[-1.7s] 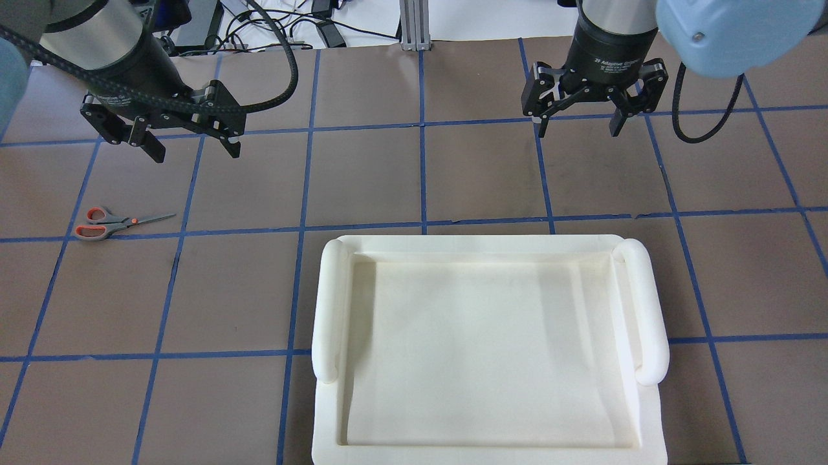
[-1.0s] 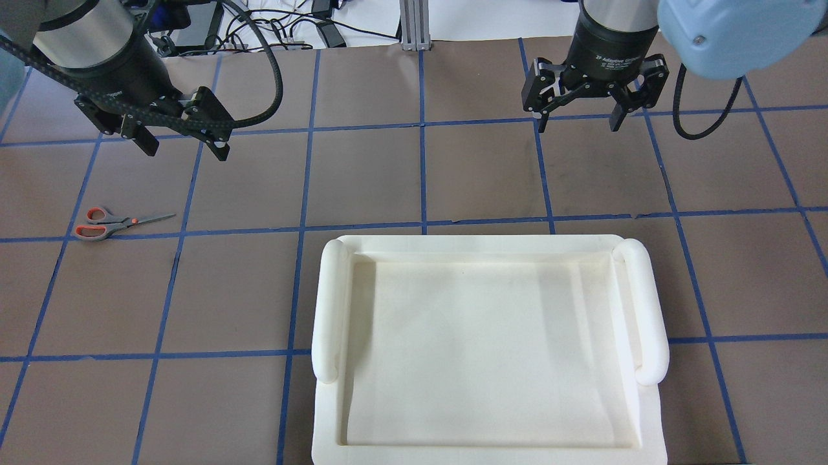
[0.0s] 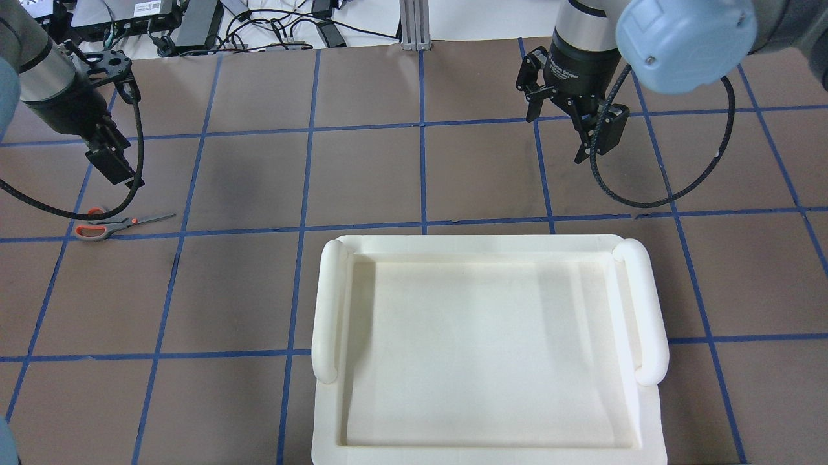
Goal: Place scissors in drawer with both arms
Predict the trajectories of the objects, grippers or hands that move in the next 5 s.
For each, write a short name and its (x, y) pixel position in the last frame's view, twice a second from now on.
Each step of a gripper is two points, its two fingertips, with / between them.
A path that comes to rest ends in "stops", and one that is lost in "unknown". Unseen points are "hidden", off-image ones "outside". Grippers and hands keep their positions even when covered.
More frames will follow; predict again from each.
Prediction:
robot's left gripper: (129, 151)/(142, 186) (133, 154)/(136, 192) (120, 174)/(116, 211) (123, 198)/(109, 233) (127, 208)/(112, 241) (127, 209)/(113, 242) (125, 207)/(115, 238) (130, 210)/(121, 240) (127, 215)/(121, 235) (118, 213)/(114, 227) (113, 207)/(110, 221)
robot's right gripper: (534, 121)/(579, 158) (500, 152)/(522, 194) (474, 180)/(488, 219) (461, 200)/(473, 237) (461, 212)/(471, 248) (461, 219)/(468, 255) (460, 225)/(467, 260) (460, 228)/(467, 262) (459, 230)/(466, 264) stops

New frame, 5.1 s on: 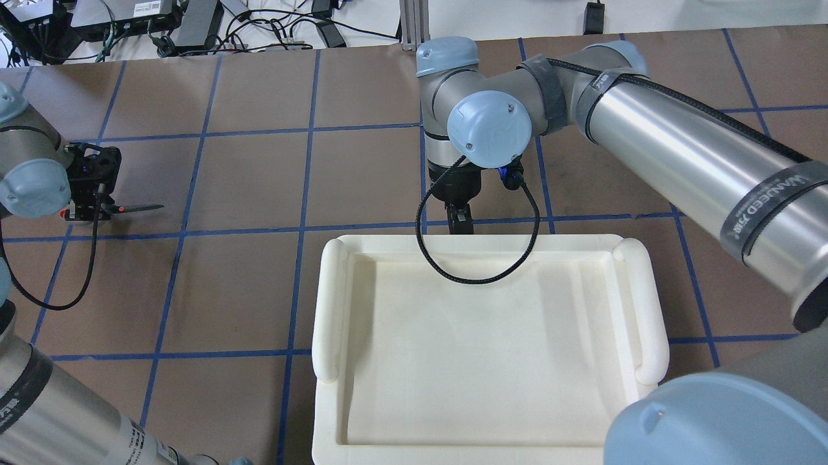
orange-handled scissors: (105, 211) (123, 186) (141, 161) (166, 152) (188, 153) (214, 152) (229, 150) (239, 147) (240, 144) (244, 147) (246, 148)
wooden drawer with white handle: hidden hidden (462, 279) (462, 272) (464, 261) (464, 251) (463, 243) (462, 235) (463, 231) stops
robot's left gripper: (113, 206)/(110, 219) (109, 181)/(105, 195) (142, 153)/(140, 169) (176, 151)/(179, 166) (194, 149)/(197, 165) (221, 146)/(221, 164) (246, 142)/(246, 160) (245, 141)/(244, 159) (243, 132)/(241, 150) (250, 143)/(246, 161) (252, 141)/(248, 159)
robot's right gripper: (458, 233)/(465, 266) (450, 208)/(460, 243) (450, 193)/(461, 230) (448, 180)/(464, 215) (449, 167)/(465, 203) (450, 159)/(466, 194) (447, 150)/(463, 185) (445, 143)/(462, 178) (449, 137)/(465, 172) (449, 131)/(466, 166) (448, 127)/(465, 161)

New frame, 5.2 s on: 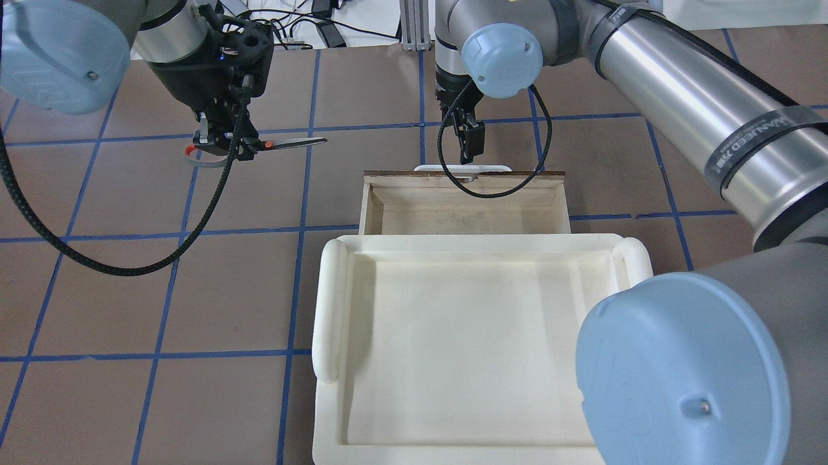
orange-handled scissors: (247, 147) (247, 148) (247, 150) (247, 151) (248, 152) (250, 153) (252, 154) (252, 154) (252, 154) (284, 157) (354, 171)
robot's left gripper: (253, 141)/(250, 159) (251, 141)/(248, 159) (253, 143)/(250, 161) (253, 145)/(251, 163) (254, 147)/(252, 164) (254, 148)/(252, 165) (258, 149)/(255, 166) (259, 148)/(257, 166) (259, 149)/(257, 166) (282, 148)/(280, 166) (368, 167)/(367, 186)
robot's right gripper: (450, 127)/(467, 162) (457, 136)/(472, 170) (457, 142)/(471, 176) (456, 145)/(470, 178) (456, 148)/(469, 181) (455, 147)/(469, 179) (458, 138)/(475, 170) (457, 134)/(475, 167) (464, 120)/(483, 155) (497, 89)/(538, 119) (554, 62)/(615, 74)

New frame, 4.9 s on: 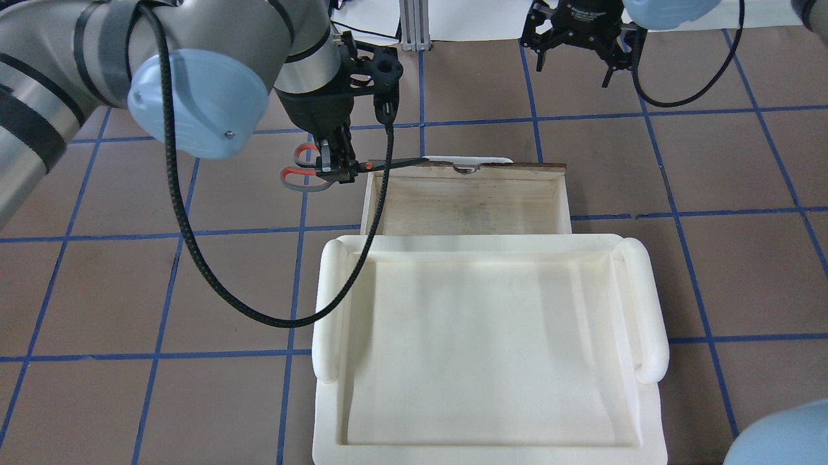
orange-handled scissors: (345, 168) (392, 188) (438, 208) (448, 225) (453, 229) stops
robot's left gripper: (351, 162)/(351, 182) (420, 182)/(420, 201) (440, 203)/(441, 221) (446, 220)/(446, 238) (451, 224)/(452, 241) (451, 231)/(452, 248) (453, 228)/(455, 253) (455, 213)/(458, 252) (440, 168)/(445, 210) (347, 126)/(361, 171) (253, 131)/(283, 171)
robot's right gripper: (544, 67)/(603, 81) (569, 56)/(633, 65) (571, 62)/(637, 62) (550, 62)/(614, 66) (535, 68)/(598, 76) (542, 90)/(607, 97) (554, 96)/(620, 100) (557, 99)/(624, 102) stops

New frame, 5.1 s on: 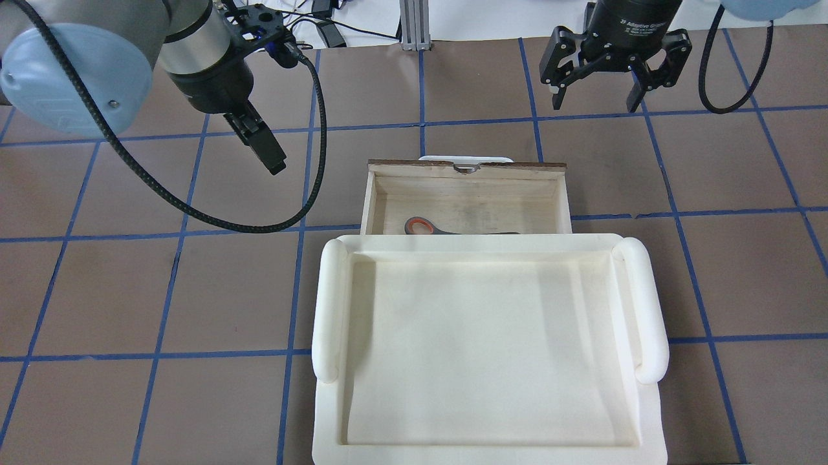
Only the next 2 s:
robot's left gripper: (249, 132)/(281, 170) (225, 131)/(277, 151) (199, 147)/(266, 145) (194, 157)/(263, 151) (191, 161)/(260, 156)

